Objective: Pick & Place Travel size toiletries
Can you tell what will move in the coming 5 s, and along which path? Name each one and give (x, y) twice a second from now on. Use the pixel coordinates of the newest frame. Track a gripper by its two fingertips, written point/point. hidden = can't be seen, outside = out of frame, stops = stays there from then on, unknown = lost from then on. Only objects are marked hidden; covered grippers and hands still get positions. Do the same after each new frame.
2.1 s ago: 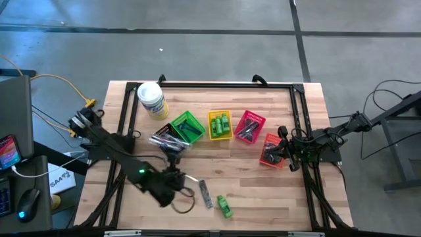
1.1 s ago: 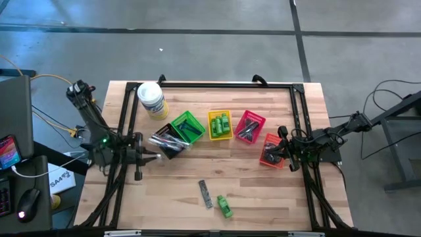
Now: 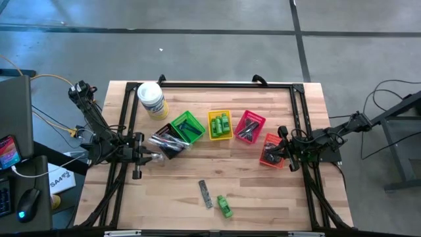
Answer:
clear-wrapped white toothbrush: (157, 157) (157, 157) (153, 147) (160, 135) (175, 136) (178, 135) (176, 137) stops
robot's left gripper: (159, 156)/(159, 157) (159, 156)/(159, 157) (157, 147)/(157, 148) (160, 133)/(161, 134) (175, 133)/(175, 133) (178, 131)/(179, 132) (178, 133)/(178, 134) (177, 135)/(177, 136) (176, 135)/(176, 137) (178, 132)/(178, 138) (178, 131)/(178, 138)

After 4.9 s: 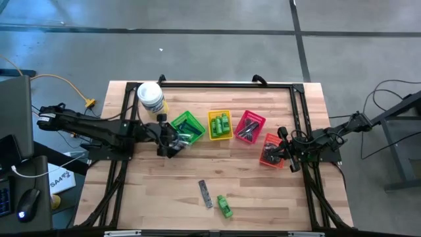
robot's left gripper: (178, 130)/(178, 137) (181, 144)/(180, 149) (182, 144)/(182, 144) (175, 142)/(175, 142) (164, 143)/(164, 143) (159, 148)/(159, 148) (159, 137)/(159, 137) (164, 146)/(164, 146) (167, 137)/(167, 137) (166, 146)/(166, 146) (164, 151)/(164, 151)

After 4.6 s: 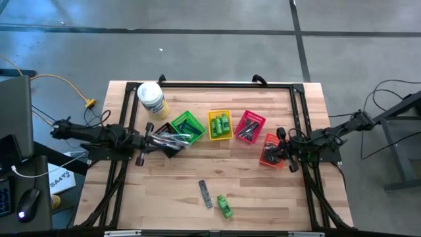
small green bottle: (224, 206) (224, 206) (224, 206) (224, 206) (224, 206) (224, 206) hidden (231, 193) hidden hidden hidden
robot's right gripper: (268, 155)/(268, 155) (262, 154)/(262, 154) (260, 155)/(260, 155) (254, 161)/(254, 161) (226, 195)/(226, 195) (216, 211)/(216, 211) (222, 212)/(222, 212) (223, 200)/(223, 200) (211, 195)/(211, 195) (202, 201)/(202, 201) (204, 205)/(204, 205)

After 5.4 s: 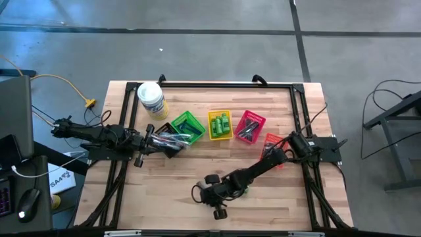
flat gray packet: (207, 193) (208, 193) (209, 194) (209, 194) (209, 193) (209, 193) (209, 192) (209, 189) (209, 188) (209, 184) (209, 182)
robot's right gripper: (207, 204)/(207, 204) (213, 202)/(213, 202) (217, 200)/(217, 200) (211, 197)/(211, 197) (211, 200)/(211, 188) (216, 198)/(216, 185) (219, 194)/(218, 183) (219, 189)/(218, 184) (218, 187)/(218, 182) (215, 185)/(215, 180) (215, 185)/(215, 179)

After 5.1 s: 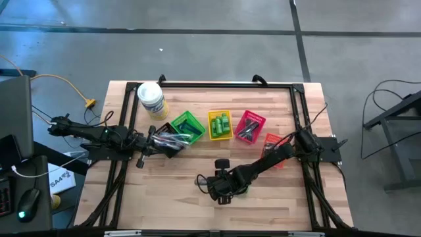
flat gray packet: (209, 182) (208, 176) (224, 164) (241, 153) (254, 143) (262, 138) (264, 137) (264, 136) (264, 136) (264, 135) (261, 132)
robot's right gripper: (215, 185)/(215, 179) (216, 180)/(216, 174) (230, 168)/(230, 162) (246, 160)/(245, 154) (258, 147)/(257, 142) (264, 145)/(263, 140) (265, 145)/(264, 140) (264, 144)/(264, 139) (265, 145)/(264, 139) (264, 143)/(264, 138) (263, 139)/(263, 134)

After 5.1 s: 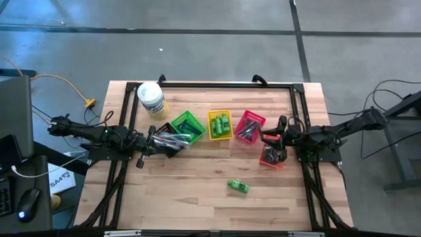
flat gray packet: (260, 131) (251, 122) (249, 117) (251, 118) (253, 120) (254, 121) hidden hidden hidden hidden hidden
robot's right gripper: (261, 139)/(261, 134) (255, 132)/(256, 127) (256, 123)/(257, 118) (258, 122)/(259, 117) (261, 121)/(260, 116) (263, 121)/(261, 116) (260, 122)/(256, 118) (254, 129)/(251, 126) (254, 128)/(250, 124) (256, 131)/(250, 125) (239, 122)/(238, 113)

